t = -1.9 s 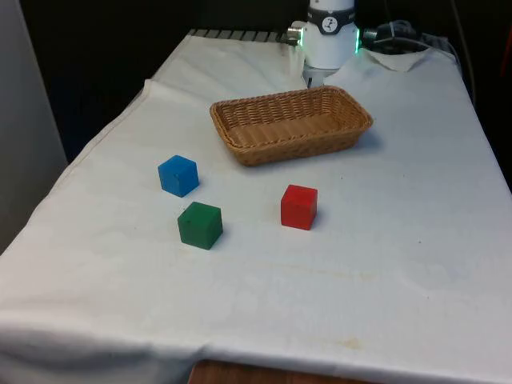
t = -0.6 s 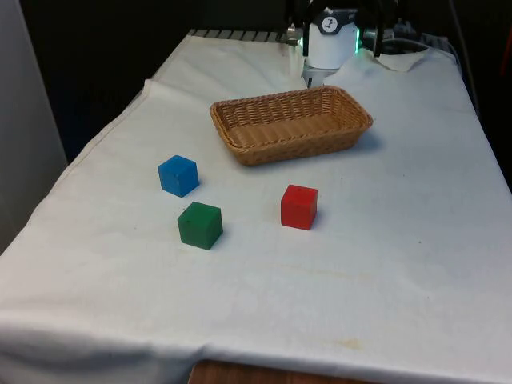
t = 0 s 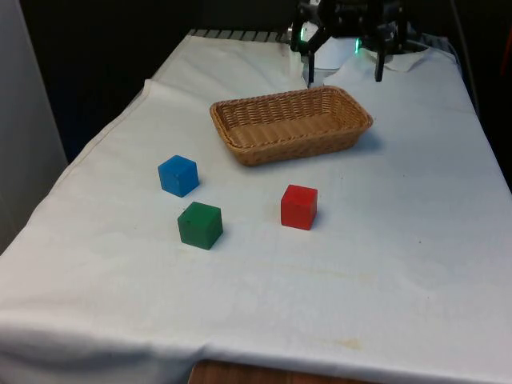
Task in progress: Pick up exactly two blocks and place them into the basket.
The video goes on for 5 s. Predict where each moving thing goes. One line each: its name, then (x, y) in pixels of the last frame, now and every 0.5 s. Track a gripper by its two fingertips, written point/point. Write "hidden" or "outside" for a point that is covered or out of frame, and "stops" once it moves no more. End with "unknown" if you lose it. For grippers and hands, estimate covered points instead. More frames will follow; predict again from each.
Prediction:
red block: (299, 207) (299, 207) (299, 207) (299, 207) (300, 207) (302, 208) (304, 208) (308, 179) (313, 141) (319, 108) (323, 84)
black two-finger gripper: (311, 81)/(378, 80) (298, 117)/(362, 118) (285, 153)/(348, 157) (281, 183)/(341, 188) (278, 201)/(333, 206) (282, 204)/(328, 209) (286, 208)/(323, 211) (290, 179)/(326, 182) (296, 142)/(332, 142) (302, 110)/(337, 109) (307, 88)/(341, 84)

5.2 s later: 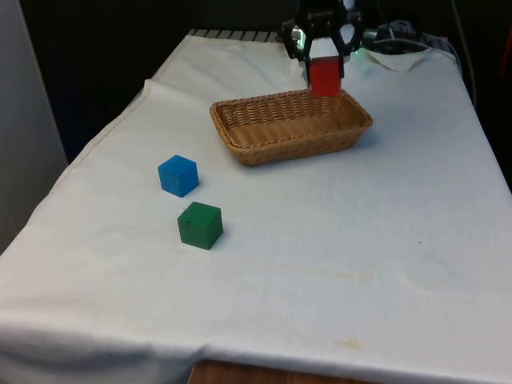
red block: (325, 77) (329, 74) (326, 84) (322, 99) (317, 117) stops
black two-finger gripper: (309, 82)/(342, 77) (313, 78)/(346, 74) (311, 88)/(343, 84) (308, 102)/(338, 99) (303, 121)/(332, 119) (299, 121)/(334, 119) (296, 116)/(340, 114) (292, 102)/(341, 99) (288, 82)/(339, 77) (279, 80)/(334, 75) (266, 97)/(323, 92)

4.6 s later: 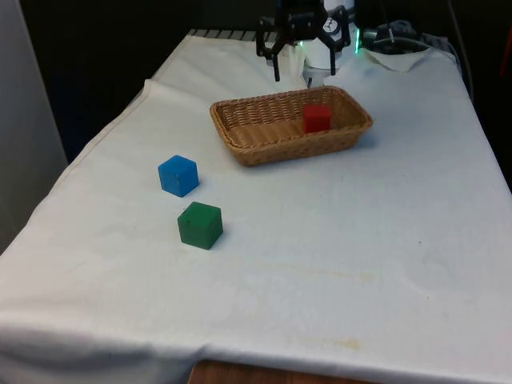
green block: (200, 226) (200, 226) (200, 226) (200, 226) (200, 226) (200, 226) (199, 226) (192, 229) (190, 230) (190, 230) (197, 232)
black two-finger gripper: (278, 80)/(333, 74) (263, 102)/(320, 97) (247, 121)/(305, 117) (225, 140)/(283, 140) (205, 174)/(263, 174) (181, 196)/(240, 197) (157, 211)/(216, 213) (150, 224)/(205, 221) (143, 210)/(201, 209) (148, 210)/(207, 210) (166, 220)/(215, 222)

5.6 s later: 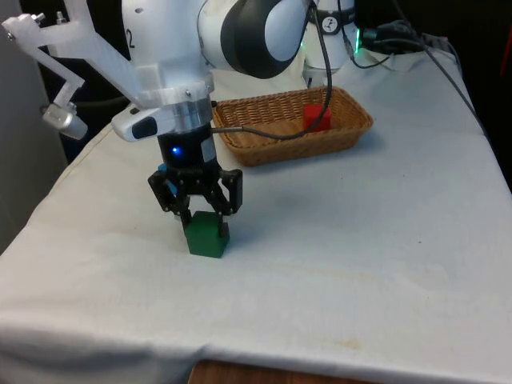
green block: (206, 234) (200, 225) (189, 200) (188, 167) (188, 131) (187, 103) (185, 84) (198, 89) (208, 82) (203, 81) (214, 92)
black two-finger gripper: (188, 229)/(222, 235) (180, 220)/(215, 226) (169, 194)/(205, 200) (167, 161)/(204, 167) (168, 125)/(204, 130) (167, 98)/(204, 101) (164, 78)/(201, 82) (178, 85)/(214, 86) (189, 80)/(224, 79) (185, 80)/(220, 79) (197, 92)/(231, 91)

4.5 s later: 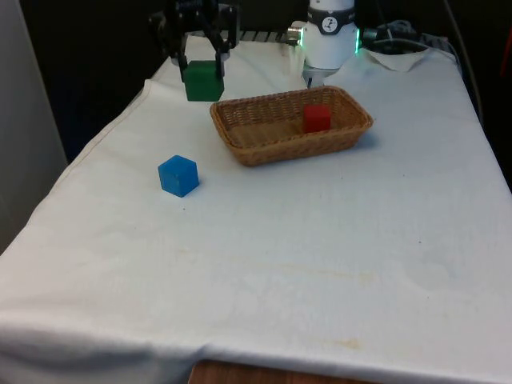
green block: (203, 81) (214, 92) (226, 106) (244, 108) (257, 114) (260, 119) (259, 113) (259, 116) stops
black two-finger gripper: (185, 80)/(220, 79) (197, 92)/(231, 91) (211, 105)/(243, 103) (229, 109)/(259, 108) (243, 114)/(271, 113) (246, 118)/(274, 118) (244, 113)/(273, 113) (240, 108)/(279, 107) (238, 102)/(286, 100) (241, 95)/(290, 91) (243, 98)/(295, 93)

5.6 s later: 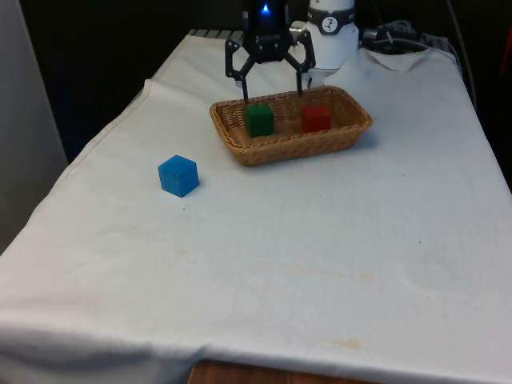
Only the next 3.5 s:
black two-finger gripper: (246, 101)/(300, 94) (254, 107)/(310, 101) (260, 111)/(317, 106) (263, 113)/(321, 110) (261, 116)/(319, 114) (253, 121)/(311, 123) (243, 127)/(302, 133) (234, 133)/(293, 144)

